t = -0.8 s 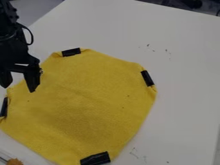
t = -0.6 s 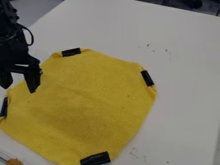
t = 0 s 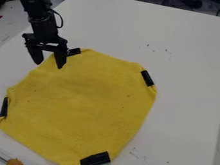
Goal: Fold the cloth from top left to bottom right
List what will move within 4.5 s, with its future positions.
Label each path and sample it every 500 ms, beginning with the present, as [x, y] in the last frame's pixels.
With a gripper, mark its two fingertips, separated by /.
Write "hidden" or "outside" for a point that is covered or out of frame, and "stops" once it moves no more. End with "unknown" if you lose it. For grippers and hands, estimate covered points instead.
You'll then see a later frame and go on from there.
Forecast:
yellow cloth with black tape: [78, 105] [78, 105] [78, 105] [77, 104] [76, 103] [75, 105] [75, 114] [74, 123] [72, 130] [72, 130]
black robot gripper: [38, 64]/[60, 68] [51, 52]/[70, 57] [61, 48]/[77, 52] [66, 54]/[76, 56] [66, 56]/[70, 57] [57, 59]/[62, 60] [44, 81]/[49, 83] [42, 122]/[47, 124] [41, 148]/[48, 151] [31, 136]/[56, 151]

